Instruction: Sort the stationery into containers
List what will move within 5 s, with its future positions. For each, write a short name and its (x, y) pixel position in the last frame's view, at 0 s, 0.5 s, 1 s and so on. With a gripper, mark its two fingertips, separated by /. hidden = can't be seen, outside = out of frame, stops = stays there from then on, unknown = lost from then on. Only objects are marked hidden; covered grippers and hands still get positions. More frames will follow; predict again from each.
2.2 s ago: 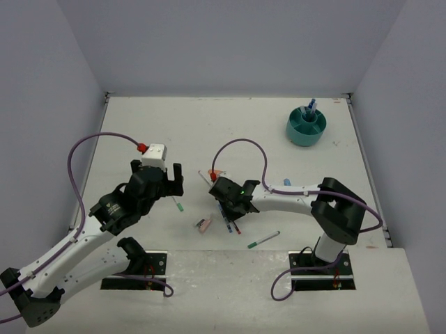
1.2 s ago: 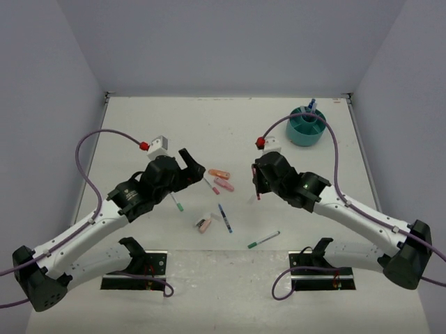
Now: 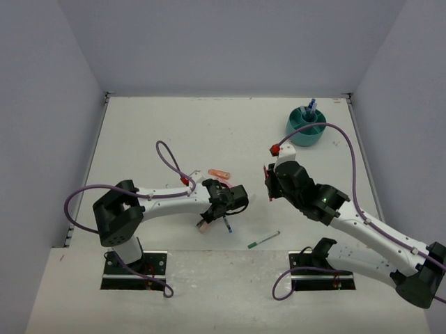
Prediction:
red pen: (268, 183) (266, 185) (266, 186) (264, 186) (252, 196) (234, 202) (219, 199) (216, 192) (216, 188) (218, 186) (218, 184)
robot's left gripper: (208, 213)/(217, 206) (211, 214)/(219, 207) (210, 217)/(216, 212) (214, 214)/(215, 213) (209, 211)/(211, 210) (210, 170)/(212, 169) (206, 154)/(208, 154) (210, 155)/(212, 156) stops
robot's right gripper: (267, 181)/(268, 181) (265, 182)/(265, 182) (264, 184)/(265, 184) (264, 184)/(264, 184) (257, 189)/(257, 189) (232, 200)/(232, 200) (216, 197)/(216, 196) (215, 188)/(215, 187) (215, 185)/(215, 185) (216, 185)/(216, 185) (218, 182)/(218, 182)

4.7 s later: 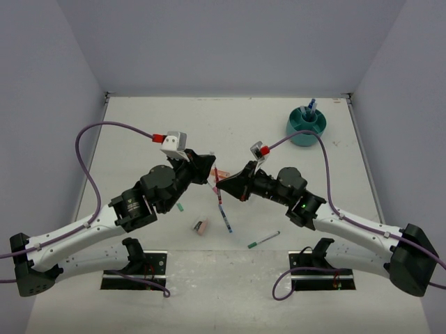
red pen: (218, 185) (219, 182) (220, 179) (219, 172) (219, 168) (220, 169) (221, 170) (224, 170) (226, 170) stops
clear pen cap: (212, 157) (215, 157) (217, 156) (216, 150) (216, 146) (217, 147) (218, 148) (220, 149) (222, 150) stops
robot's left gripper: (211, 155)/(213, 156) (214, 156)/(216, 156) (216, 155)/(218, 155) (217, 156)/(222, 157) (222, 156)/(223, 157) (223, 156)/(227, 158) (212, 142)/(229, 151) (214, 136)/(222, 141) (225, 141)/(229, 143) stops
robot's right gripper: (217, 183)/(217, 183) (218, 180)/(218, 180) (220, 176)/(220, 176) (219, 166)/(220, 166) (218, 166)/(219, 166) (212, 169)/(212, 168) (213, 172)/(214, 171) (216, 172)/(216, 171) (218, 174)/(219, 173) stops

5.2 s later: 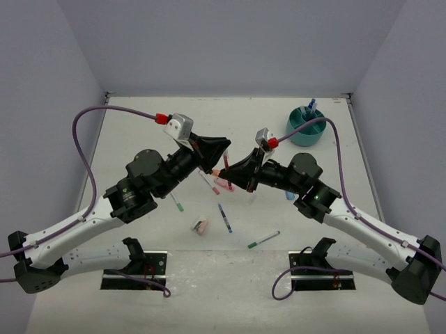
red pen: (228, 170) (228, 168) (229, 165) (228, 165) (227, 165) (227, 165) (228, 165) (228, 166) (225, 165) (223, 164) (219, 166)
robot's left gripper: (229, 140)/(230, 141) (231, 140)/(232, 140) (229, 136)/(230, 136) (224, 141)/(231, 143) (224, 146)/(233, 150) (209, 141)/(225, 147) (212, 133)/(222, 137) (225, 137)/(226, 138) (228, 134)/(228, 134) (228, 137)/(229, 137) (231, 142)/(232, 143)
robot's right gripper: (220, 173)/(220, 172) (222, 169)/(222, 168) (221, 163)/(222, 163) (219, 171)/(219, 170) (220, 169)/(220, 168) (219, 166)/(220, 165) (219, 167)/(219, 166) (220, 167)/(220, 166) (219, 160)/(220, 159) (214, 165)/(215, 164) (212, 170)/(212, 170)

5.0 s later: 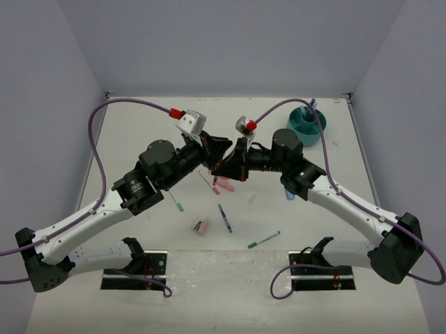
red pen: (219, 166) (272, 133) (301, 115) hidden hidden hidden (311, 121) stops
blue pen: (225, 218) (225, 218) (225, 218) (225, 218) (225, 218) (225, 218) (225, 218) (225, 218) (225, 218) (227, 218) (266, 181)
robot's left gripper: (231, 142)/(232, 143) (175, 130)/(203, 130) (161, 172)/(189, 175) (157, 174)/(185, 177) (158, 175)/(186, 178) (159, 177)/(187, 178) (162, 183)/(189, 176) (156, 177)/(184, 172) (154, 183)/(182, 182) (153, 183)/(181, 182) (179, 177)/(205, 180)
robot's right gripper: (212, 170)/(212, 169) (241, 137)/(242, 137) (320, 97)/(321, 98) (316, 102)/(317, 102) (307, 110)/(314, 112) (306, 103)/(320, 106) (251, 173)/(275, 169) (225, 212)/(242, 204) (225, 216)/(229, 214) (226, 218)/(227, 217) (258, 182)/(259, 182)

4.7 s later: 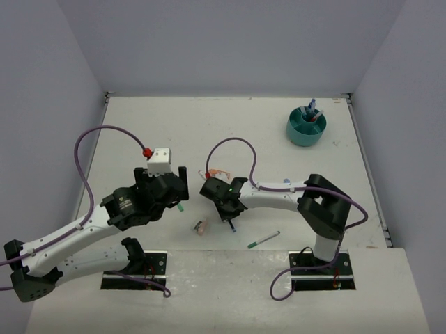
blue pen: (228, 218) (290, 162) (302, 163) (297, 165) (297, 166) (296, 166) (296, 166) (288, 169) (265, 180) (228, 195) (214, 187)
clear pen cap: hidden (252, 199) (252, 199) (252, 199) (252, 199) (246, 200) (244, 200) hidden hidden (206, 153) (207, 153)
robot's left gripper: (155, 183)/(183, 183) (223, 174)/(238, 179) (249, 189)/(256, 194) (250, 194)/(256, 198) (246, 192)/(254, 197) (239, 194)/(246, 196) (241, 200)/(248, 201) (243, 202)/(244, 202) (228, 194)/(228, 194) (206, 153)/(207, 153) (206, 153)/(207, 153)
robot's right gripper: (229, 217)/(229, 217) (300, 158)/(301, 158) (300, 165)/(301, 165) (297, 166)/(298, 166) (297, 166)/(297, 166) (296, 166)/(296, 166) (296, 166)/(296, 166) (293, 166)/(294, 166) (268, 175)/(269, 174) (225, 198)/(225, 198) (212, 184)/(212, 184)

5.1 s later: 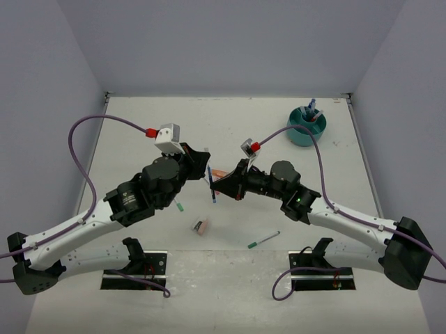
blue pen: (212, 184) (212, 183) (213, 182) (213, 179) (212, 174) (211, 171) (210, 167) (212, 168) (214, 169) (215, 171) (218, 170)
clear pen cap: (207, 153) (209, 153) (209, 154) (209, 154) (209, 150) (206, 147) (203, 143) (206, 145) (209, 147) (210, 149) (213, 148)
robot's left gripper: (207, 153)/(208, 153) (209, 153)/(210, 153) (209, 154)/(210, 154) (210, 155)/(210, 155) (209, 151)/(210, 151) (206, 149)/(209, 149) (213, 154)/(214, 155) (217, 159)/(218, 160) (200, 146)/(217, 156) (205, 132)/(213, 135) (214, 141)/(217, 142)
robot's right gripper: (211, 185)/(211, 185) (211, 184)/(212, 183) (212, 184)/(212, 183) (212, 180)/(213, 180) (212, 173)/(212, 173) (209, 171)/(210, 170) (210, 168)/(210, 167) (205, 173)/(206, 171) (207, 172)/(207, 171) (210, 174)/(210, 173) (212, 172)/(213, 171)

